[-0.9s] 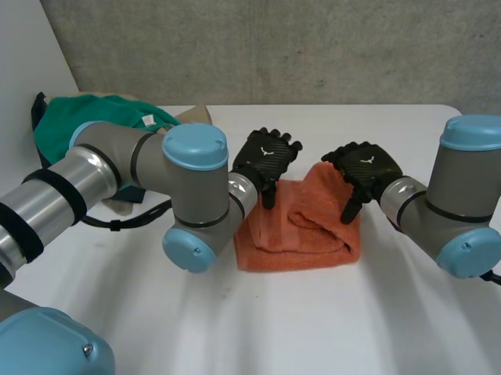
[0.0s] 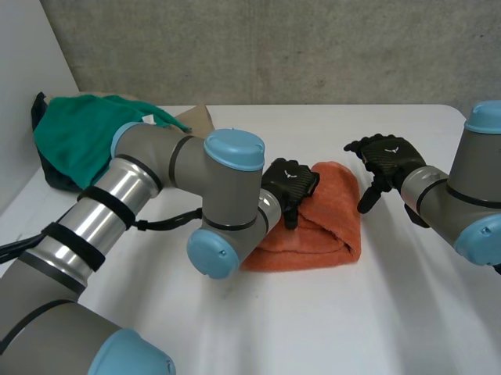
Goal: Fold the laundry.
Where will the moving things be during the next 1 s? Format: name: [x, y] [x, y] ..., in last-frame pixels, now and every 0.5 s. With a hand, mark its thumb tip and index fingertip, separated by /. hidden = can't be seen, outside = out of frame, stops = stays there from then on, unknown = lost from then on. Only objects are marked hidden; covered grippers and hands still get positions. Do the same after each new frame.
orange towel: [301, 221] [292, 219] [287, 222]
left black-gloved robot hand: [291, 227]/[315, 180] [271, 217]/[295, 170] [261, 230]/[284, 186]
right black-gloved robot hand: [362, 210]/[346, 148] [365, 205]/[348, 142] [354, 218]/[331, 155]

